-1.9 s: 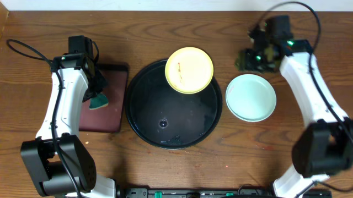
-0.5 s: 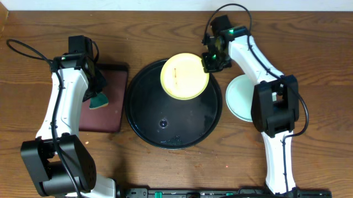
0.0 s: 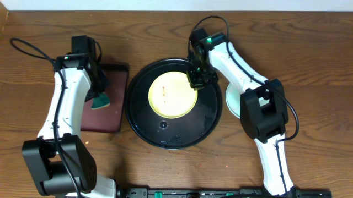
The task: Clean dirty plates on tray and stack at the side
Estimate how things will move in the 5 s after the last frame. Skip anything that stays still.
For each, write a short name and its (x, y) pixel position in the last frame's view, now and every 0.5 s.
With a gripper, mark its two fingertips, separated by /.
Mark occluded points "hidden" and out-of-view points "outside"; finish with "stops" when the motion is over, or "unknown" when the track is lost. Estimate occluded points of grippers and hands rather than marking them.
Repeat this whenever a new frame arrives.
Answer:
green sponge: (99, 95) (120, 91) (139, 88) (161, 96) (175, 97) (174, 99) (170, 102) (173, 100) (176, 98) (170, 97) (175, 96)
robot's left gripper: (93, 92)/(94, 91) (114, 87)/(115, 86) (136, 81)/(138, 80) (161, 92)/(162, 92) (178, 98)/(179, 98) (159, 94)/(160, 94) (172, 100)/(173, 100) (155, 95)/(157, 95) (174, 100)/(175, 100) (159, 92)/(160, 92) (181, 101)/(183, 101)
robot's right gripper: (196, 89)/(196, 89) (197, 95)/(199, 95) (197, 95)/(197, 95) stops

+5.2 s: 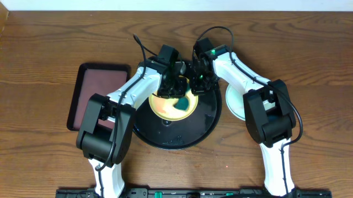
yellow plate: (173, 97) (173, 97) (176, 95) (179, 87) (179, 72) (181, 73) (178, 91) (219, 91) (251, 91) (251, 94) (251, 96)
green sponge: (182, 96) (152, 92) (128, 88) (116, 87) (104, 89) (102, 89) (103, 90) (103, 90) (103, 91) (105, 95) (108, 99)
robot's left gripper: (183, 94)/(184, 94) (151, 95)/(152, 94) (117, 79)/(118, 79) (108, 82)/(110, 82) (96, 84)/(97, 83) (95, 85)/(96, 84) (95, 85)/(96, 84) (95, 85)/(96, 84) (95, 85)/(96, 85) (95, 85)/(96, 84) (105, 95)/(106, 95)
robot's right gripper: (196, 95)/(196, 95) (196, 95)/(196, 95) (196, 94)/(196, 94) (200, 77)/(200, 77) (193, 70)/(193, 70) (194, 66)/(194, 66) (199, 79)/(199, 79) (244, 73)/(244, 73) (277, 97)/(277, 97) (259, 92)/(270, 95) (233, 77)/(252, 76)

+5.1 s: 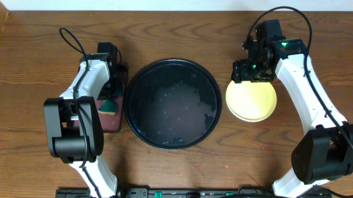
robot's left gripper: (105, 97)/(108, 97) (90, 87)/(110, 85) (68, 68)/(92, 61) stops
robot's right gripper: (233, 77)/(252, 77) (233, 66)/(257, 65) (256, 42)/(293, 40) (261, 51)/(299, 48) (271, 57)/(310, 53) (270, 96)/(308, 91) (258, 112)/(287, 111) (257, 112)/(286, 112) (260, 109)/(290, 109) (258, 112)/(286, 112) (258, 112)/(286, 112)

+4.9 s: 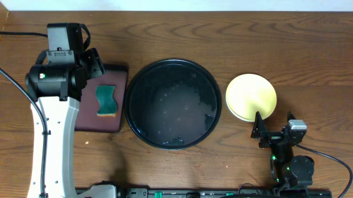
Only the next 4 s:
robot's left gripper: (68, 68)/(92, 61) (66, 69)/(91, 62) (73, 85)/(98, 79) (88, 109)/(111, 106) (94, 113)/(116, 112) stops

